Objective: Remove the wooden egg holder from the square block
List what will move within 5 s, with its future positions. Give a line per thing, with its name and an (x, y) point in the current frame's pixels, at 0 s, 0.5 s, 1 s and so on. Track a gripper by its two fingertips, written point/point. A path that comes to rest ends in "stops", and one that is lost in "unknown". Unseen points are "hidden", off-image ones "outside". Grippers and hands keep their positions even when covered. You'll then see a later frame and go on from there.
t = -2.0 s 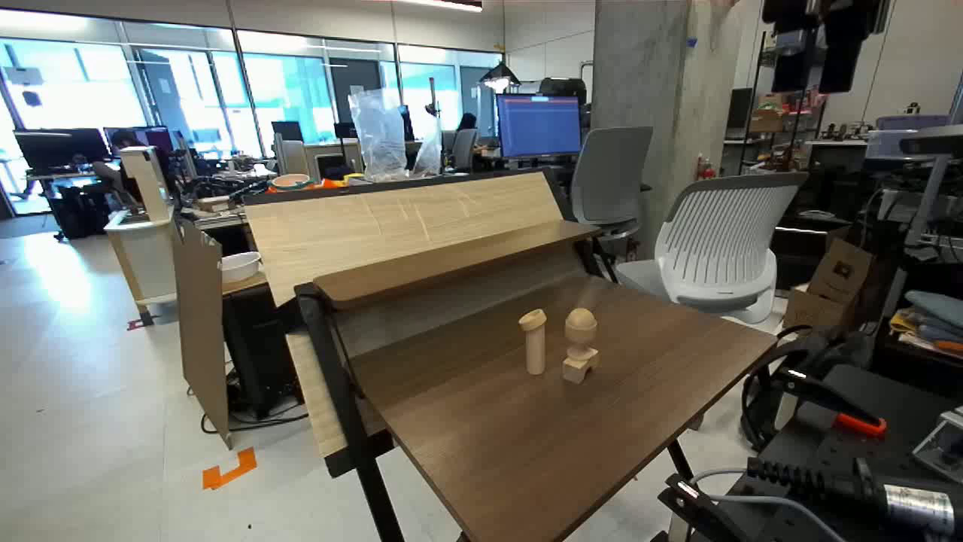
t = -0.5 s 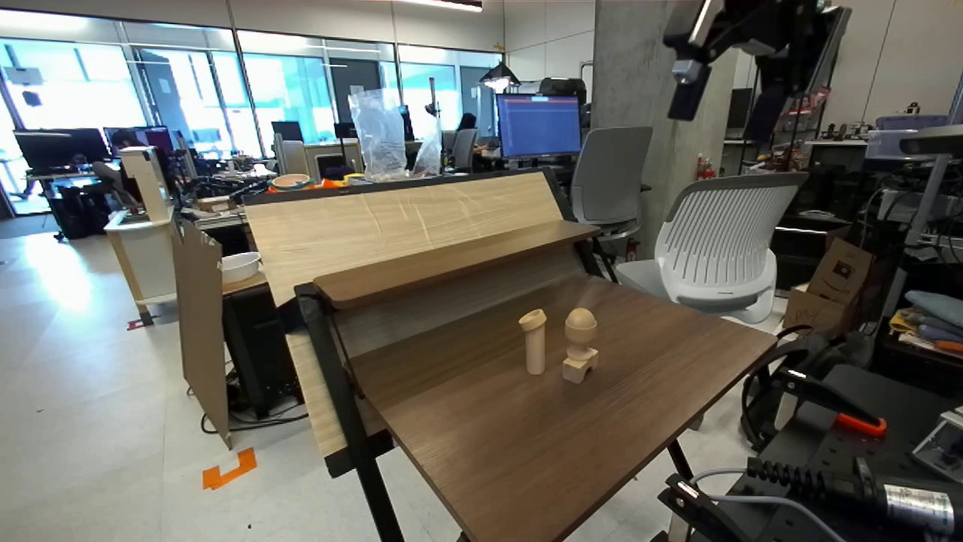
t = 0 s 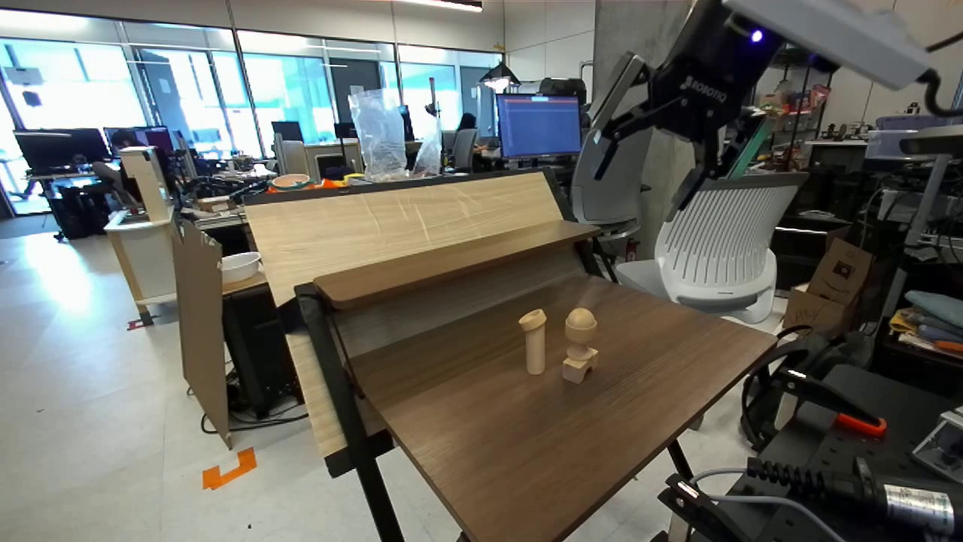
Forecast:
gripper: (673, 204)/(598, 178) (667, 257)/(602, 228) (697, 247)/(638, 218) (656, 263)/(606, 233) (603, 300)/(569, 270) (570, 325)/(549, 296) (553, 324)/(540, 296) (550, 314)/(540, 287) (560, 319)/(550, 293) (575, 330)/(563, 303) (588, 338)/(576, 312)

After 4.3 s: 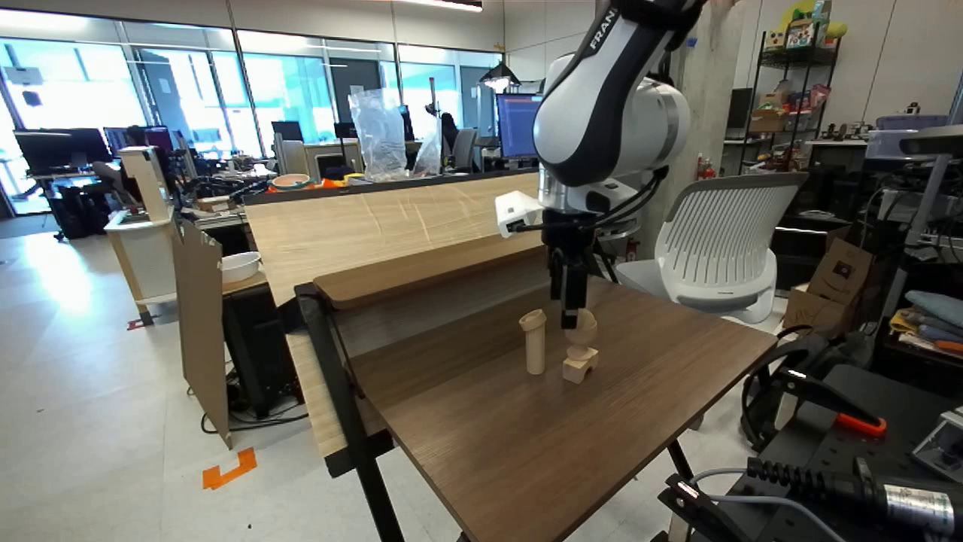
wooden egg holder with egg: (581, 331) (580, 332) (580, 332) (578, 332) (563, 314) (545, 287) (528, 299) (530, 333) (543, 363) (553, 378) (554, 382)
small wooden ring: (533, 319) (533, 319) (533, 319) (533, 319) (529, 326) (503, 366) (477, 366) stops
gripper: (569, 326)/(557, 299) (583, 334)/(570, 307) (591, 341)/(580, 318) (588, 340)/(580, 325) (573, 320)/(563, 304) (556, 289)/(546, 274) (539, 304)/(527, 288) (543, 339)/(526, 322) (560, 371)/(542, 353) (566, 387)/(549, 368) (569, 388)/(547, 365)

